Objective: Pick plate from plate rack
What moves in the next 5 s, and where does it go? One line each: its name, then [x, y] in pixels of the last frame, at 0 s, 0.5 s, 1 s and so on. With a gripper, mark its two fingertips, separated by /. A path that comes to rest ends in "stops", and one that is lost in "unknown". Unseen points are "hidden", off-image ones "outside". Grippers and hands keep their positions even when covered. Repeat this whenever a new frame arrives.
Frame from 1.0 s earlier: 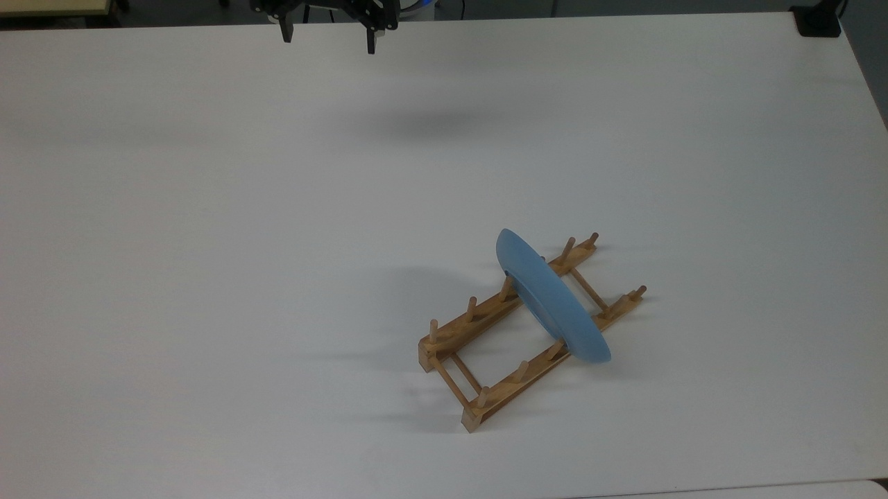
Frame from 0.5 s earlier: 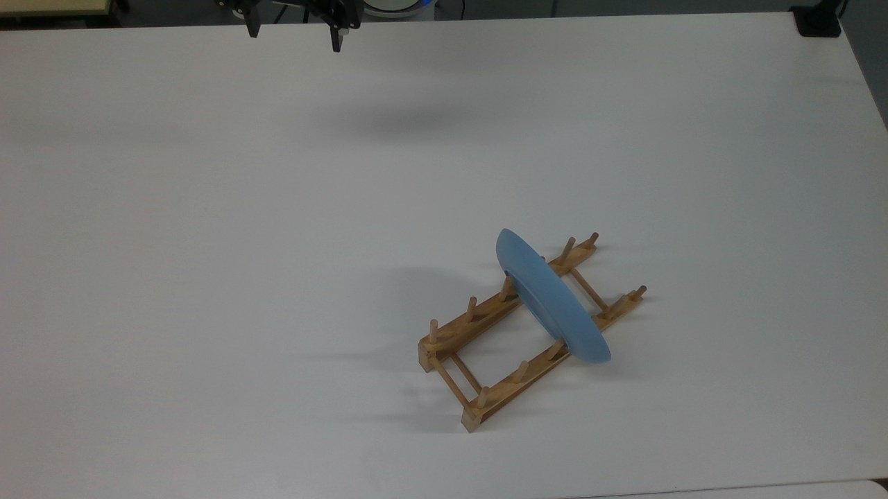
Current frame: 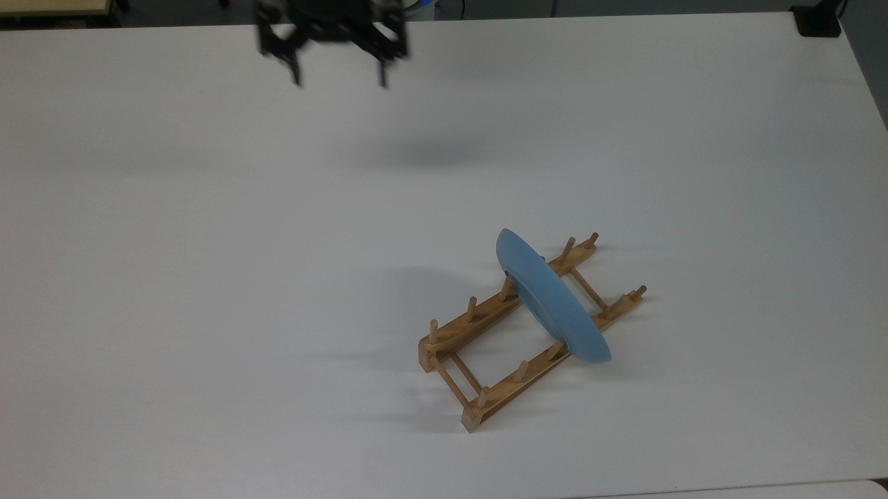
blue plate: [552, 297] [552, 297] [552, 297] [552, 297] [551, 297] [551, 295] [559, 285] [538, 269] [513, 206] [442, 126] [425, 135]
gripper: [304, 81]/[381, 84] [434, 171]/[505, 173] [472, 193]/[533, 209] [485, 220]/[531, 236] [489, 233]/[525, 245] [504, 241]/[506, 242] [505, 223]/[507, 225] [472, 210]/[475, 211] [432, 176]/[435, 176] [375, 143]/[377, 141] [374, 175]/[376, 173]

